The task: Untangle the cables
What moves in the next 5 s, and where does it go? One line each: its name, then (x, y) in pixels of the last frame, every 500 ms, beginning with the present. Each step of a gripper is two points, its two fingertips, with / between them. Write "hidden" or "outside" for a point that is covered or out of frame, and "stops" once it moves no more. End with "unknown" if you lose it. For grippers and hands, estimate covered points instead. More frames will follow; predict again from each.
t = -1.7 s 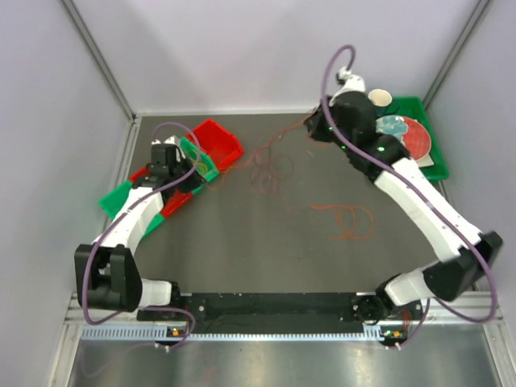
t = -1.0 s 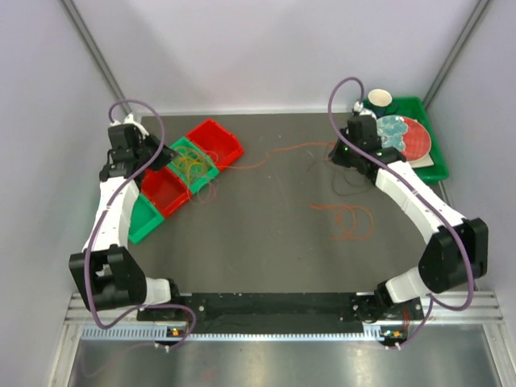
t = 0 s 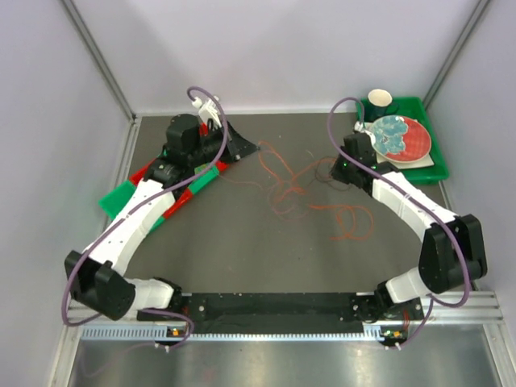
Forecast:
thin pink cable: (274, 197) (273, 198) (274, 199) (278, 199) (280, 199) (280, 197) (279, 187) (279, 168) (275, 153) (272, 154) (268, 157)
long orange cable: (289, 175) (292, 188) (295, 199) (295, 199) (295, 199) (295, 199) (294, 200) (289, 203) (284, 207) stops
robot's left gripper: (260, 147)/(260, 147) (257, 164)/(280, 162) (224, 172)/(248, 174) (243, 178)/(261, 179) (256, 185)/(273, 178) (260, 175)/(260, 175) (264, 144)/(264, 144) (258, 61)/(258, 61) (249, 54)/(249, 54) (236, 58)/(236, 58) (226, 64)/(226, 64)
robot's right gripper: (333, 173)/(333, 173) (326, 170)/(340, 175) (323, 167)/(336, 172) (321, 168)/(335, 172) (319, 168)/(333, 173) (319, 169)/(333, 173) (320, 169)/(334, 174) (303, 181)/(318, 185) (293, 186)/(303, 187) (303, 177)/(303, 177) (298, 177)/(305, 178)

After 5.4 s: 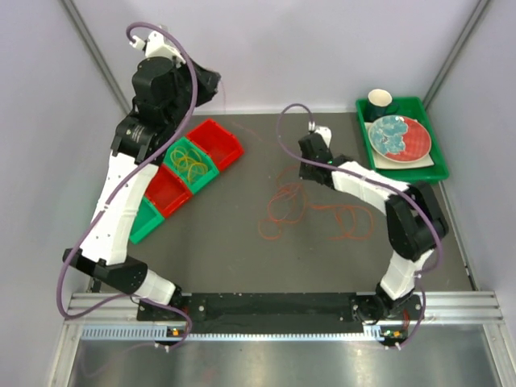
thin pink cable: (266, 158) (291, 120) (303, 101) (296, 111) (288, 162) (280, 180) (281, 179) (285, 179) (274, 173) (247, 139) (226, 129)
long orange cable: (285, 205) (310, 175) (322, 162) (314, 175) (309, 182) (308, 184) (308, 184) (308, 184) (306, 183) (298, 178) (290, 180)
robot's left gripper: (218, 75)/(218, 75) (224, 115)/(224, 115) (229, 125)/(229, 125) (232, 126)/(232, 126) (240, 133)/(240, 133) (272, 166)/(272, 166) (277, 180)/(286, 177) (292, 180)/(293, 180) (275, 158)/(275, 158) (236, 88)/(236, 88) (227, 80)/(227, 80)
robot's right gripper: (306, 171)/(306, 171) (328, 75)/(328, 75) (317, 106)/(317, 106) (313, 96)/(313, 96) (298, 162)/(298, 162) (292, 151)/(292, 151) (292, 144)/(292, 144) (290, 142)/(290, 142) (287, 146)/(305, 153) (295, 167)/(313, 172) (275, 172)/(292, 174)

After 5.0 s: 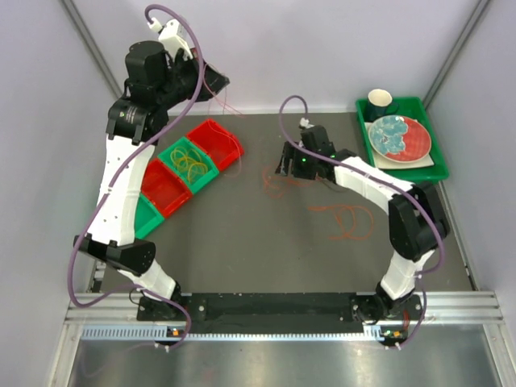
thin pink cable: (226, 129) (221, 123) (202, 145) (186, 152) (169, 159) (156, 163) (152, 162) (156, 167) (161, 175) (166, 180) (169, 181)
robot's left gripper: (227, 80)/(227, 80) (225, 81)/(225, 81) (188, 90)/(188, 90) (156, 98)/(156, 98) (139, 119)/(139, 119) (129, 123)/(129, 123) (120, 115)/(120, 115) (139, 140)/(139, 140) (147, 164)/(147, 164) (151, 187)/(151, 187) (162, 185)/(162, 185)
robot's right gripper: (278, 172)/(294, 175) (273, 175)/(288, 176) (282, 182)/(298, 184) (281, 180)/(297, 181) (282, 184)/(298, 185) (282, 186)/(297, 188) stops

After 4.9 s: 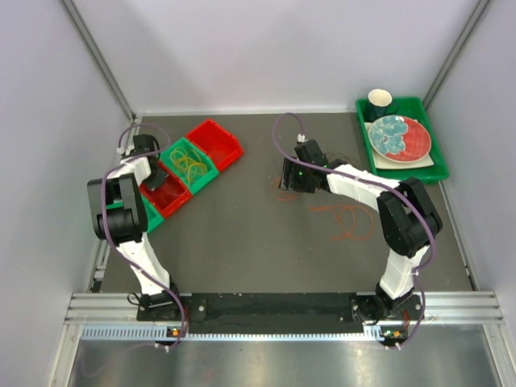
row of red and green bins: (172, 180) (185, 170) (195, 165) stops
yellow cable: (189, 164) (203, 155) (213, 150) stops
thin pink cable: (168, 182) (182, 175) (189, 172) (189, 172) (189, 172) stops
robot's left gripper: (160, 187)/(160, 187) (186, 171)/(186, 171) (181, 174)/(185, 172) (169, 169)/(179, 164) (180, 151)/(192, 146) (193, 150)/(202, 146) (196, 153)/(202, 150) (195, 150)/(195, 150) (178, 155)/(178, 155) (179, 171)/(187, 168) (166, 148)/(180, 141)
robot's right gripper: (281, 187)/(296, 189) (282, 188)/(297, 190) (282, 188)/(297, 190) (282, 188)/(297, 190) (281, 189)/(297, 190) (281, 189)/(297, 191) (281, 189)/(297, 191) (281, 189)/(297, 191) (281, 189)/(296, 191) (282, 190)/(299, 192) (298, 172)/(319, 173)

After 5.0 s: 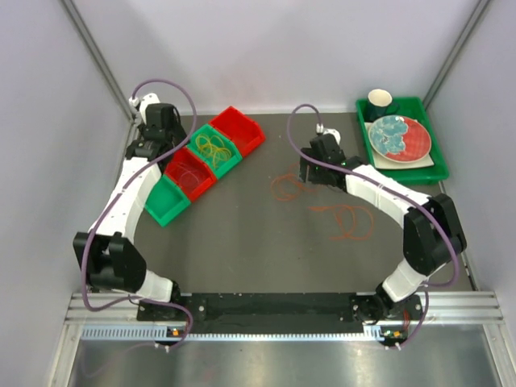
orange cable: (347, 221) (347, 221) (347, 221) (347, 221) (325, 221) (287, 219) (287, 219) (288, 219) (294, 220) stops
robot's left gripper: (166, 145)/(182, 137) (198, 152)/(213, 147) (201, 152)/(215, 147) (203, 153)/(217, 148) (199, 154)/(214, 148) (189, 154)/(209, 147) (247, 191)/(268, 193) (262, 209)/(285, 208) (269, 215)/(286, 213) (275, 213)/(275, 213) (251, 192)/(259, 191)
robot's right gripper: (302, 177)/(323, 178) (313, 204)/(314, 204) (303, 194)/(325, 195) (306, 212)/(314, 209) (291, 191)/(291, 191) (254, 192)/(276, 190) (321, 177)/(344, 184) (318, 180)/(341, 186) stops

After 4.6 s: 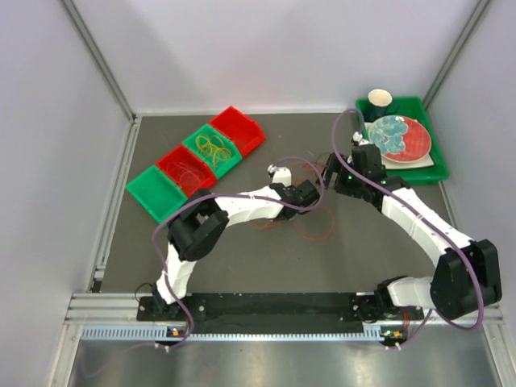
orange cable: (295, 219) (294, 219) (293, 219) (252, 194) (199, 161) (147, 147) (142, 158) (136, 169) (145, 185) (155, 196) (158, 198)
robot's left gripper: (275, 213)/(275, 213) (246, 191)/(265, 189) (246, 214)/(260, 215) (243, 215)/(243, 215) (160, 140)/(160, 140) (102, 111)/(102, 111) (92, 121)/(92, 121) (72, 130)/(72, 130) (121, 154)/(121, 154) (144, 191)/(144, 191) (148, 206)/(161, 194)
robot's right gripper: (317, 182)/(339, 188) (318, 180)/(340, 186) (317, 180)/(339, 187) (316, 180)/(338, 186) (314, 180)/(335, 187) (311, 180)/(331, 186) (309, 182)/(329, 188) (306, 183)/(325, 189) (303, 186)/(322, 192) (303, 187)/(321, 193) (307, 186)/(328, 192)

